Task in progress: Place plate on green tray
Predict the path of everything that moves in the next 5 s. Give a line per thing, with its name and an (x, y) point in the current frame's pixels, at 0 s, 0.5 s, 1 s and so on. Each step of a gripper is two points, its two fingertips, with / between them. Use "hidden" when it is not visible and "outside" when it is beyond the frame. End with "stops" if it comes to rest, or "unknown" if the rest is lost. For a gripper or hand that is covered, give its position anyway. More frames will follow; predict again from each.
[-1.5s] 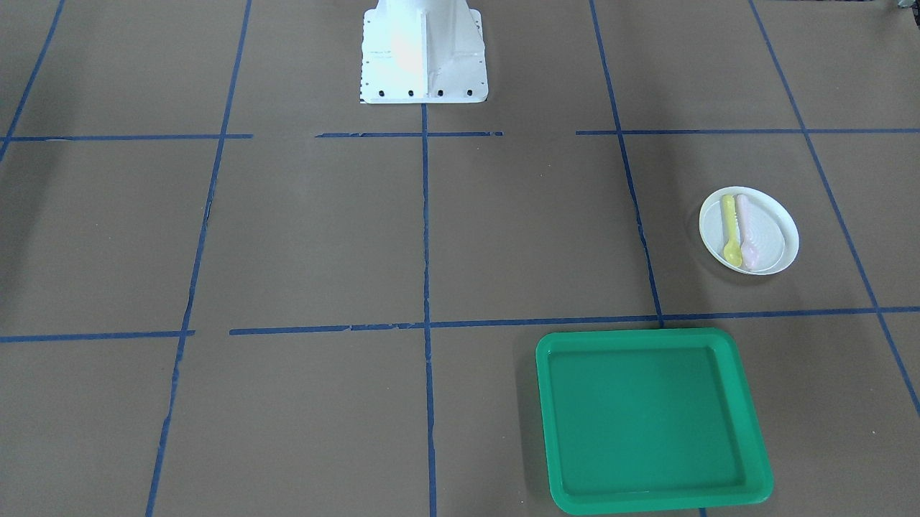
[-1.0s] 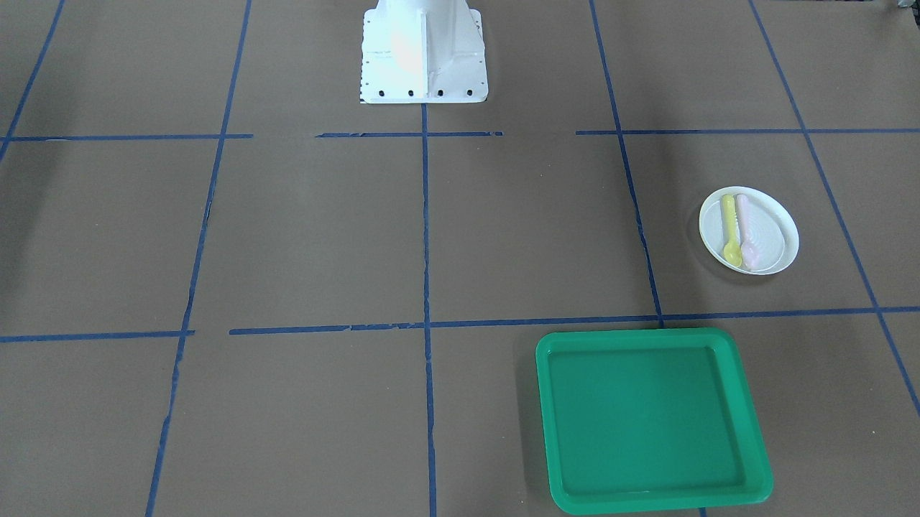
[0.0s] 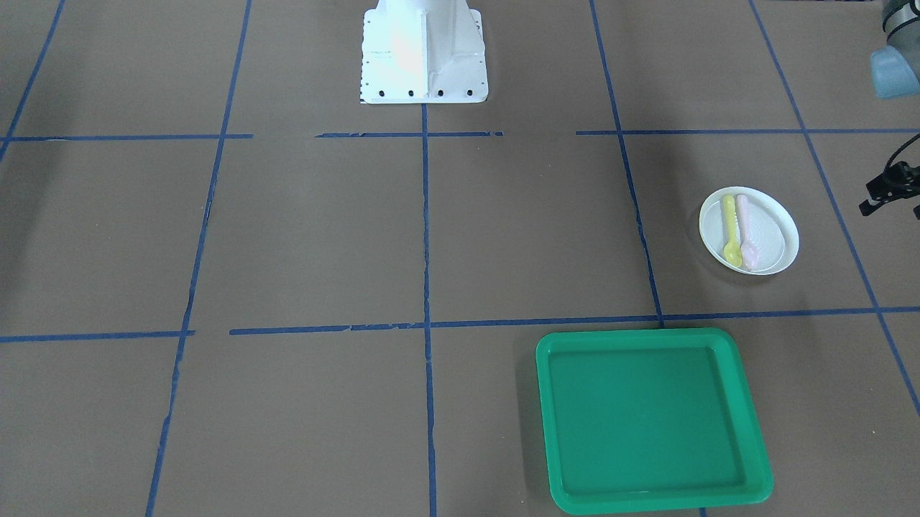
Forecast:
white plate: (749, 231) (749, 231) (749, 231) (749, 231) (748, 231) (748, 230) (743, 222) (740, 217) (743, 223) (719, 290) (692, 348)
yellow spoon: (732, 233) (732, 233) (732, 233) (732, 233) (731, 232) (730, 231) (725, 223) (721, 219) (724, 226) (701, 297) (676, 357)
pink spoon: (746, 233) (746, 233) (746, 233) (746, 233) (746, 232) (746, 231) (742, 224) (739, 220) (743, 226) (720, 295) (693, 353)
robot's left gripper: (912, 216)/(863, 212) (838, 231)/(795, 225) (814, 233)/(773, 227) (800, 235)/(772, 231) (797, 236)/(775, 232) (794, 235)/(778, 233) (785, 230)/(784, 230) (788, 210)/(787, 209) (790, 218)/(789, 217) (772, 280)/(771, 280) (724, 340)/(723, 341)

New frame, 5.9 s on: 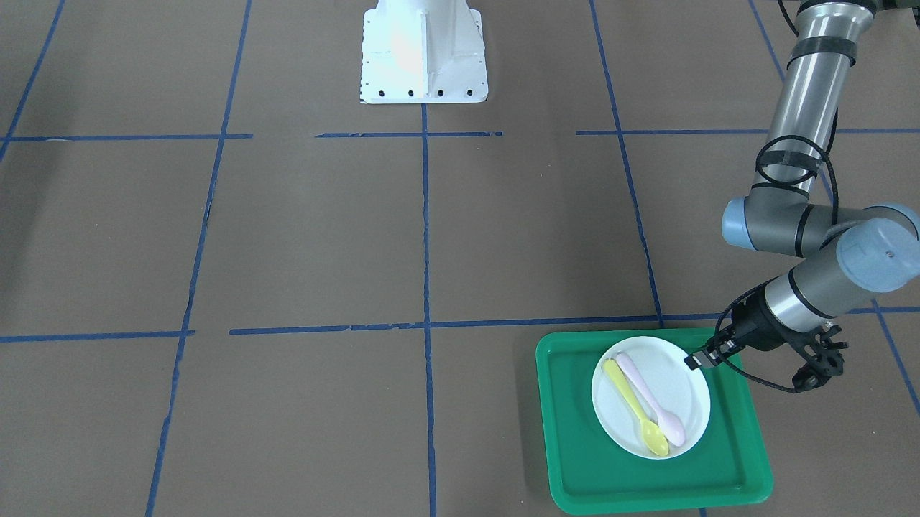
robot's left gripper: (690, 362)/(688, 364) (702, 353)/(681, 369) (734, 335)/(706, 352) (807, 296)/(767, 300) outside/(882, 247) outside outside outside outside outside outside

